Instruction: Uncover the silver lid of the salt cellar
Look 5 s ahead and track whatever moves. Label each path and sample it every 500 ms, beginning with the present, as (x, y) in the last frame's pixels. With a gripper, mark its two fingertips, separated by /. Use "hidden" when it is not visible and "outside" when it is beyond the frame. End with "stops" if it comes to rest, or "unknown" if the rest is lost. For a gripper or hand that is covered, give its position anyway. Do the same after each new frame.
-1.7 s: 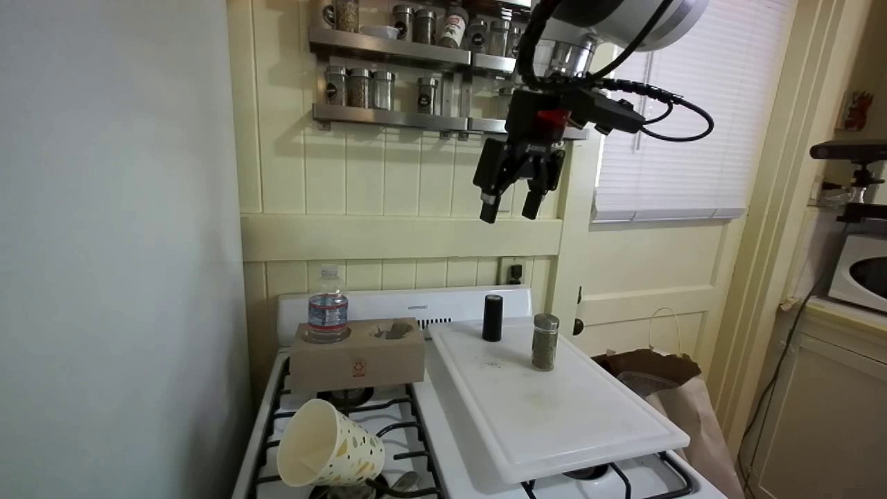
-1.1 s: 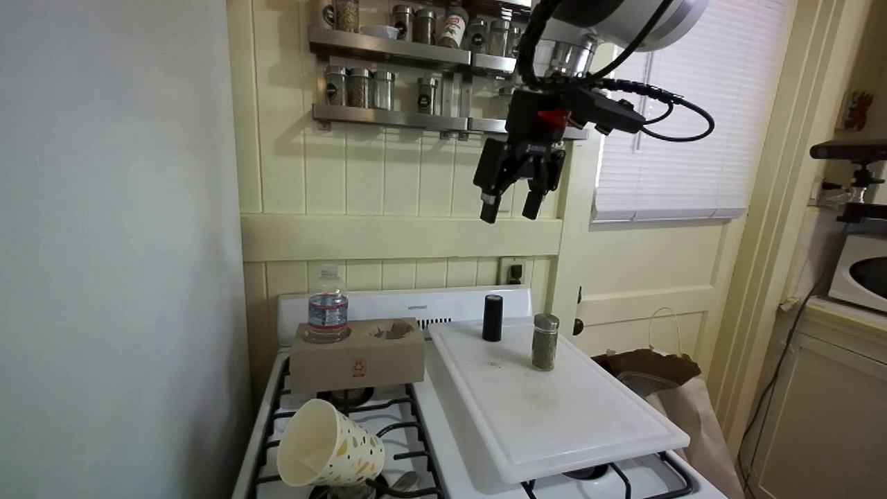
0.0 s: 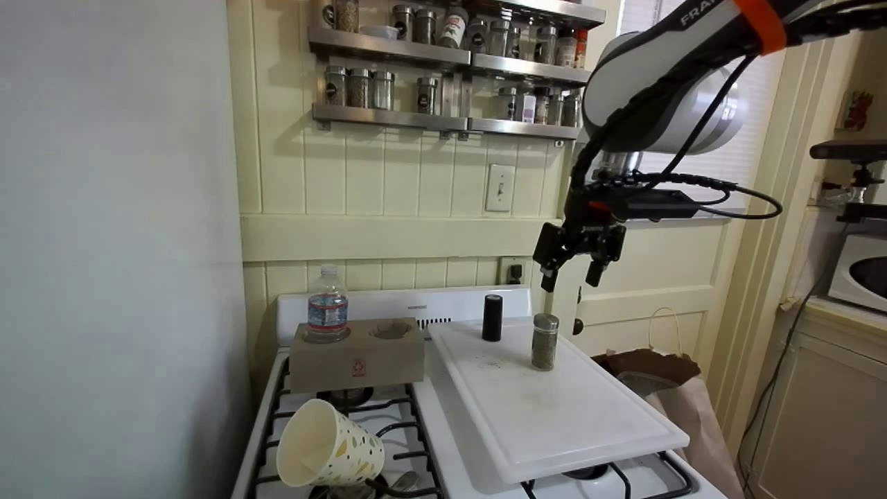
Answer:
gripper: (590, 285)/(549, 291) (591, 286)/(550, 292) (582, 285)/(542, 289) (573, 296)/(534, 301) (565, 309)/(531, 314) (565, 318)/(534, 323) (566, 317)/(535, 322) (559, 316)/(528, 321) (553, 321)/(526, 326) stops

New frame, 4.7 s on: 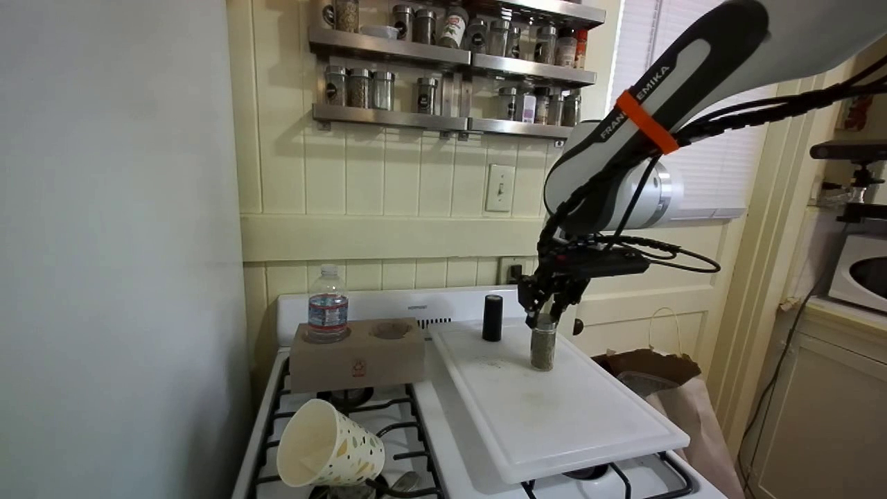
silver lid: (545, 320) (547, 316) (546, 298) (544, 303) (542, 308) (541, 314) (541, 318) (534, 318) (520, 319) (514, 325) (524, 329)
glass spice jar: (542, 345) (545, 341) (543, 323) (541, 328) (538, 333) (537, 340) (538, 345) (531, 344) (515, 344) (507, 350) (520, 354)
gripper: (551, 323)/(531, 326) (554, 320)/(534, 323) (553, 301)/(533, 304) (543, 299)/(524, 302) (539, 305)/(521, 306) (547, 317)/(528, 319) (546, 322)/(528, 325) (542, 321)/(524, 325) (519, 321)/(504, 326) (514, 325)/(502, 331) (519, 331)/(508, 336)

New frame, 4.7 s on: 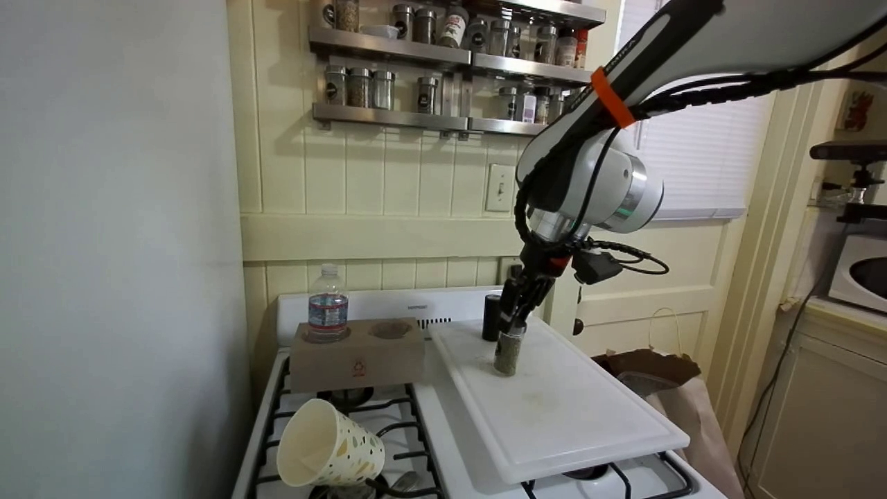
silver lid: (514, 326) (529, 331) (533, 327) (537, 323) (537, 323) (532, 327) (529, 327) (531, 327) (535, 324) (539, 321) (543, 319)
glass spice jar: (509, 351) (526, 356) (530, 352) (534, 347) (534, 347) (530, 352) (527, 352) (527, 352) (531, 349) (535, 346) (540, 344)
gripper: (515, 326)/(502, 332) (528, 331)/(518, 337) (546, 327)/(534, 334) (541, 320)/(528, 327) (541, 323)/(528, 330) (535, 327)/(522, 333) (530, 327)/(522, 335) (526, 326)/(525, 337) (528, 326)/(530, 338) (540, 324)/(537, 332) (544, 318)/(534, 324)

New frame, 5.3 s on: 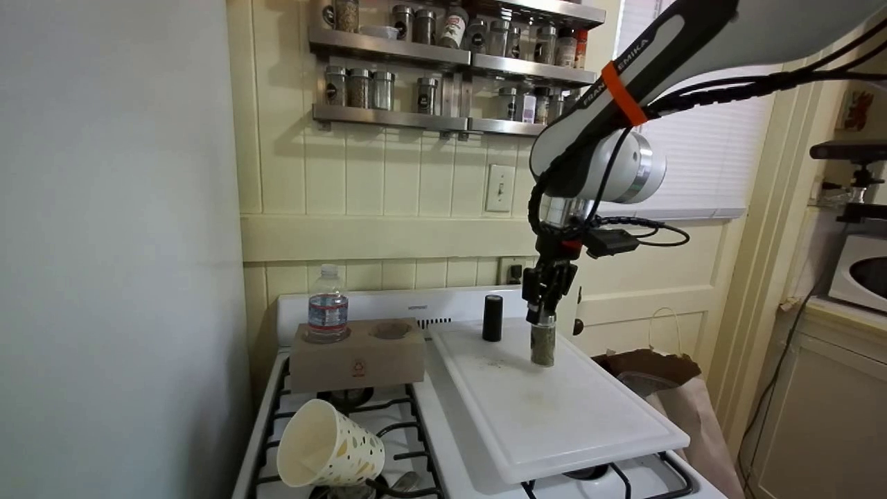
glass spice jar: (543, 342) (530, 338) stops
gripper: (546, 318)/(533, 323) (536, 314)/(520, 320) (534, 311)/(513, 319) (533, 308)/(511, 316) (531, 301)/(513, 311) (534, 305)/(517, 316) (539, 304)/(523, 317) (540, 304)/(523, 317) (539, 301)/(518, 318) stops

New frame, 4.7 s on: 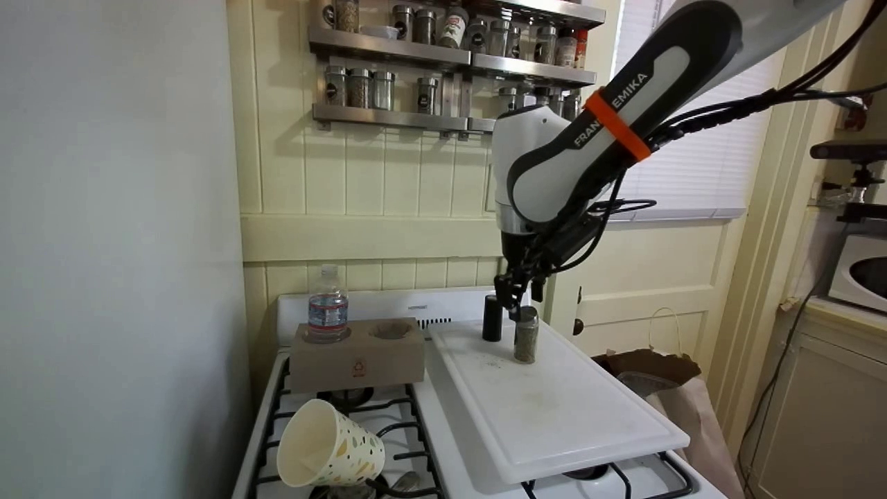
silver lid: (527, 313) (527, 313) (527, 313) (527, 313) (527, 312) (521, 300) (495, 291) (509, 332) (528, 363) (534, 376) (534, 386)
gripper: (535, 300)/(515, 319) (534, 300)/(512, 322) (534, 306)/(514, 327) (535, 309)/(517, 328) (533, 311)/(520, 326) (527, 299)/(514, 313) (495, 288)/(479, 297) (511, 332)/(494, 338) (540, 368)/(522, 374) (539, 380)/(522, 389) (547, 377)/(523, 391)

